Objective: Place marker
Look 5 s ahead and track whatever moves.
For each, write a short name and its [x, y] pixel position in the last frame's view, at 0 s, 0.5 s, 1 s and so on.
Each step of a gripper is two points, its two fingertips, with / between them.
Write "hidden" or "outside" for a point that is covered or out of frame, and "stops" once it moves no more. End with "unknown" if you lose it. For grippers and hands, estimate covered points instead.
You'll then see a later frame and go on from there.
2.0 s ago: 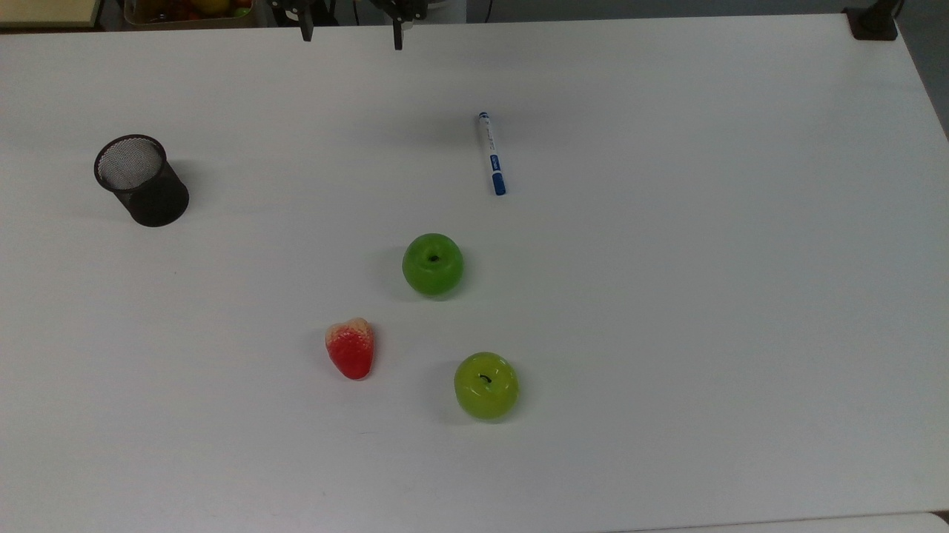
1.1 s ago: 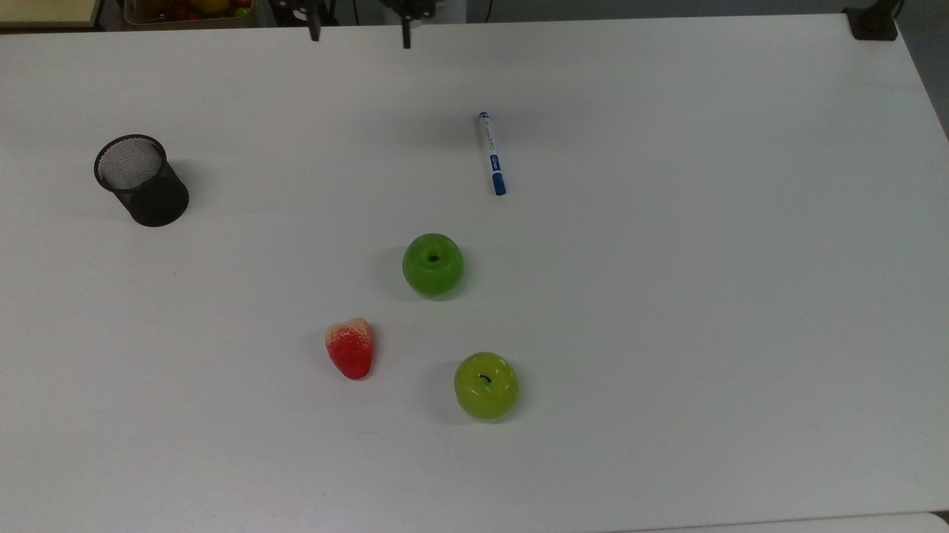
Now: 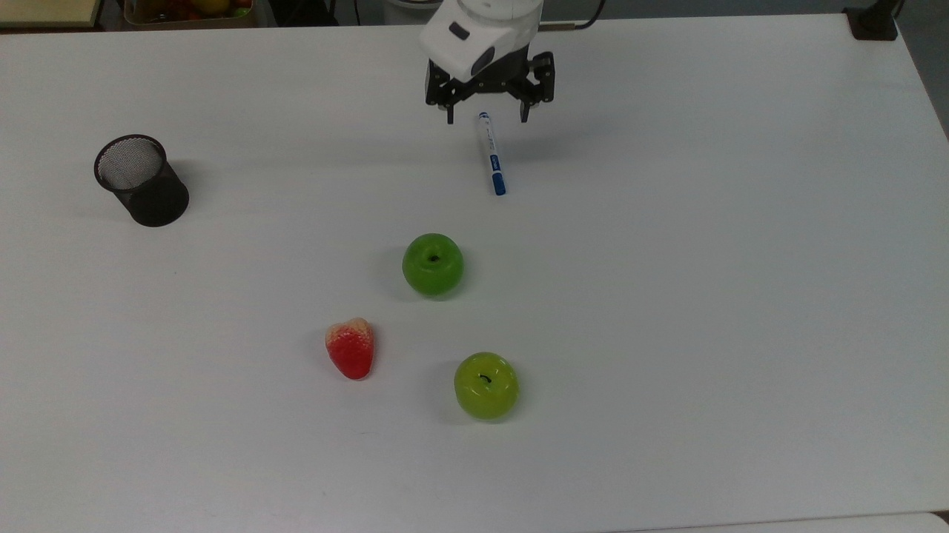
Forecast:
white marker with blue cap: [492, 152] [492, 152] [492, 152] [492, 153] [492, 154] [492, 153] [489, 137] [459, 85] [396, 65] [265, 65] [169, 80]
black two-finger gripper: [451, 123]/[523, 121] [457, 155]/[523, 152] [460, 171]/[518, 167] [466, 179]/[511, 176] [485, 182]/[501, 181] [484, 182]/[499, 181] [477, 165]/[495, 164] [444, 113]/[465, 115] [381, 95]/[402, 97] [249, 95]/[268, 98] [152, 107]/[169, 112]

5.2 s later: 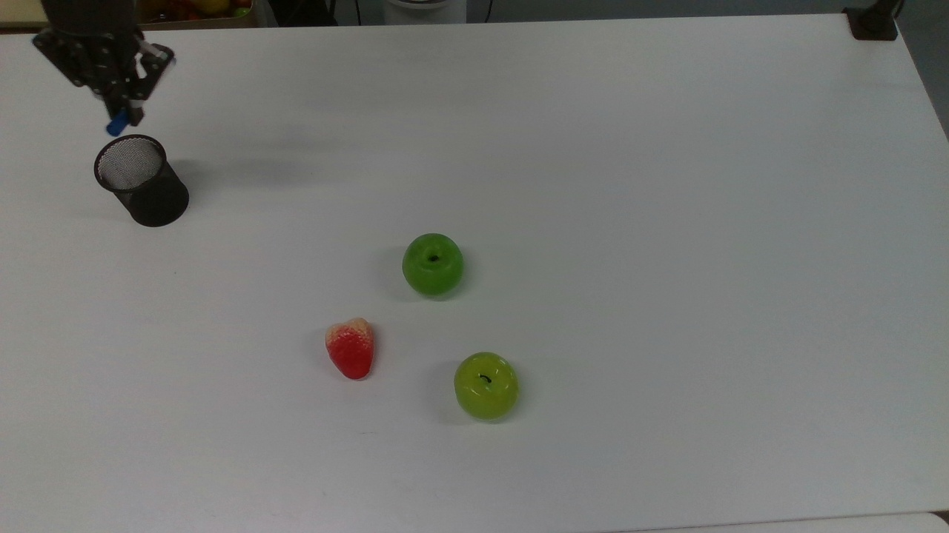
white marker with blue cap: [135, 93] [92, 131] [96, 162] [108, 172] [118, 175] [145, 188] stops
black two-finger gripper: [117, 117]/[135, 123] [64, 146]/[82, 152] [66, 176]/[84, 182] [80, 187]/[97, 193] [81, 187]/[101, 194] [67, 180]/[115, 196] [57, 171]/[127, 194] [105, 195]/[182, 218] [212, 173]/[297, 185] [309, 101]/[397, 104] [337, 37]/[427, 40]

